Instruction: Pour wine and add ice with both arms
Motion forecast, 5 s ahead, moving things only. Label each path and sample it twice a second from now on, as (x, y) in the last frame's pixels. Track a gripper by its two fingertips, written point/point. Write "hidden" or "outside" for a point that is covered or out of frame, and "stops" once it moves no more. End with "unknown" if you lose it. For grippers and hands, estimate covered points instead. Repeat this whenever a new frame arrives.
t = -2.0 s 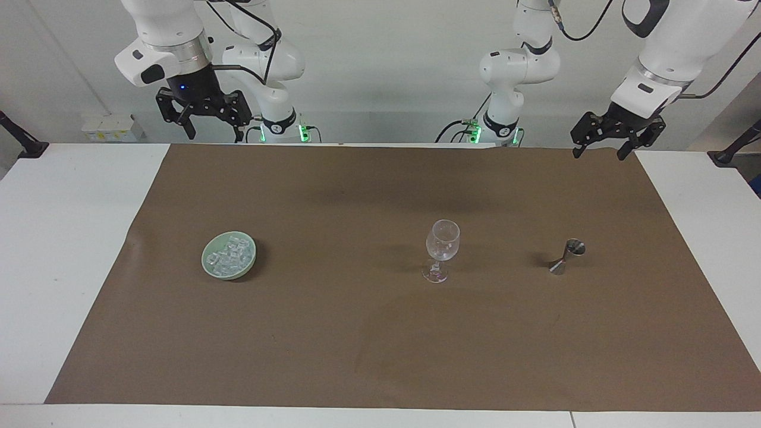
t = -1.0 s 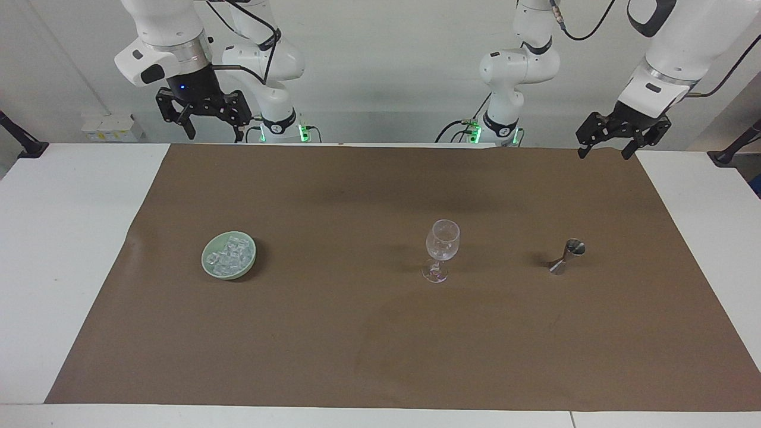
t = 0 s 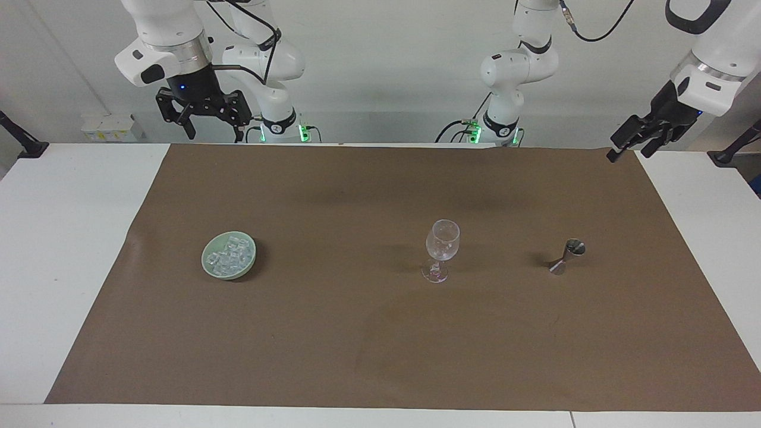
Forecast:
robot's left gripper: (611, 158)/(644, 155) (620, 178)/(633, 168) (610, 195)/(607, 180) (607, 210)/(594, 190) (607, 243)/(590, 220) (610, 259)/(590, 235) (597, 272)/(577, 246) (590, 276)/(570, 250) stops

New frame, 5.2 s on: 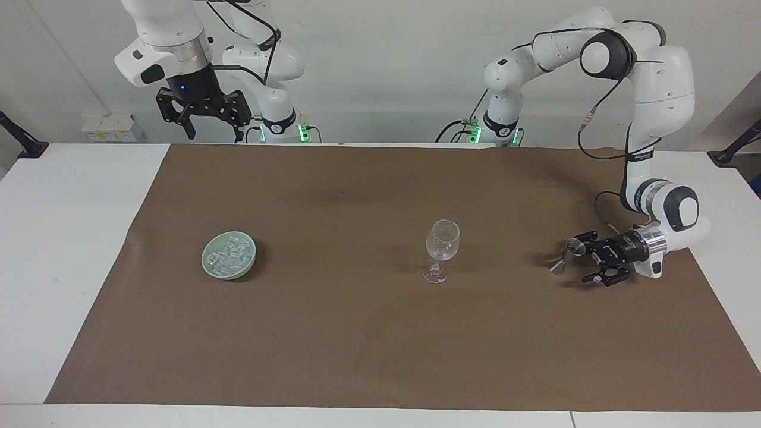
robot's left gripper: (585, 280)/(566, 255) (578, 279)/(562, 257) (575, 277)/(562, 257) (571, 274)/(560, 257) (572, 273)/(561, 257) (571, 271)/(562, 257) stops

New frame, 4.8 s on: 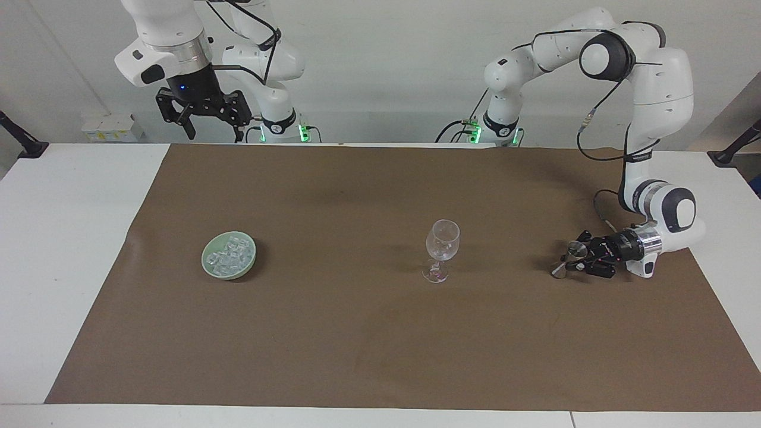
steel jigger: (568, 259) (566, 261) (558, 262) (544, 259) (526, 254) (507, 249) (493, 244) (485, 242) stops
robot's left gripper: (568, 267)/(564, 260) (567, 271)/(563, 264) (560, 274)/(555, 267) (546, 269)/(541, 262) (530, 266)/(525, 260) (510, 259)/(506, 253) (496, 254)/(491, 248) (489, 251)/(485, 246) stops

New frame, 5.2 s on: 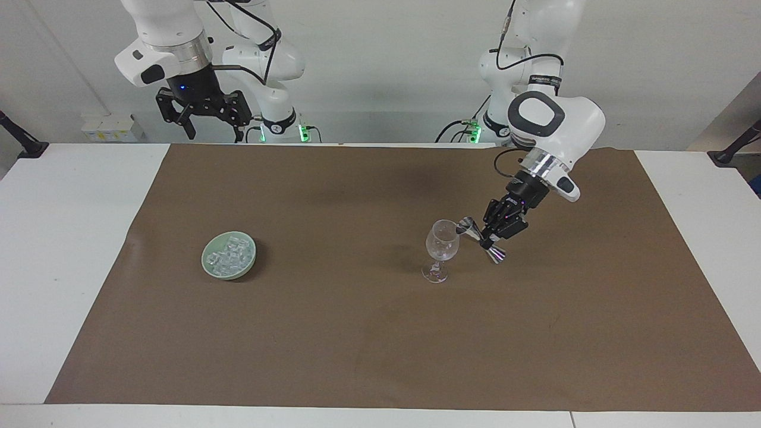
robot's left gripper: (485, 247)/(481, 244) (486, 246)/(482, 243) (482, 245)/(480, 242) (481, 245)/(479, 242) (481, 245)/(479, 243) (478, 244)/(477, 243) (481, 245)/(481, 244) (473, 241)/(474, 241) stops

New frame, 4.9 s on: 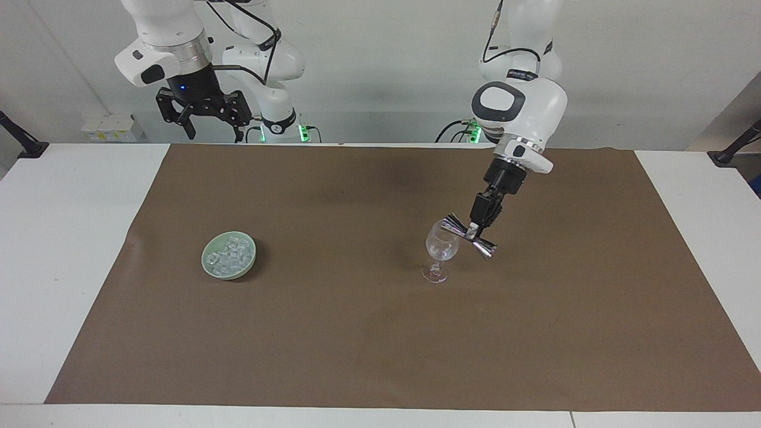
steel jigger: (468, 235) (517, 233) (568, 229) (585, 237) (583, 242) (579, 244) (574, 247) stops
robot's left gripper: (469, 240)/(470, 240) (515, 241)/(511, 239) (573, 236)/(568, 231) (586, 245)/(581, 240) (581, 251)/(577, 245) (577, 253)/(572, 247) (574, 254)/(569, 248) (570, 257)/(566, 250) stops
robot's right gripper: (194, 136)/(239, 138) (193, 136)/(238, 138) (191, 136)/(235, 138) (181, 152)/(225, 154) (193, 190)/(232, 192) (207, 227)/(242, 228) (209, 242)/(239, 242) (216, 242)/(240, 242) (220, 244)/(242, 243) (227, 245)/(237, 244) (224, 243)/(234, 243)

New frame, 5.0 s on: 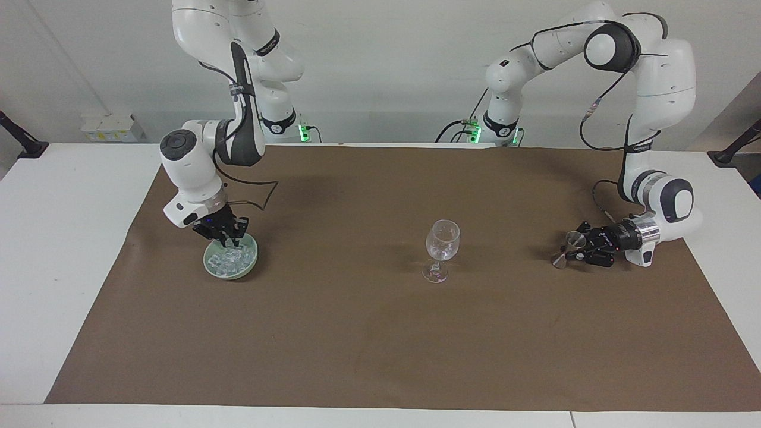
clear ice cube: (231, 244) (245, 234) (274, 229) (327, 225) (387, 222) (427, 224) (445, 225) (442, 226) (442, 231) (442, 247) (442, 248)
robot's left gripper: (568, 257)/(564, 251) (567, 258)/(563, 251) (568, 259)/(563, 250) (577, 265)/(564, 242) (592, 263)/(578, 236) (626, 255)/(616, 231) (643, 234)/(644, 213) (629, 204)/(654, 191) (601, 182)/(638, 175) (592, 181)/(634, 176) (590, 165)/(632, 160)
robot's right gripper: (223, 243)/(233, 242) (219, 234)/(230, 233) (268, 231)/(279, 230) (349, 228)/(361, 226) (410, 219)/(422, 217) (430, 228)/(442, 227) (440, 227)/(451, 225) (438, 228)/(450, 226) (438, 228)/(450, 226) (437, 228)/(451, 226) (414, 225)/(432, 223)

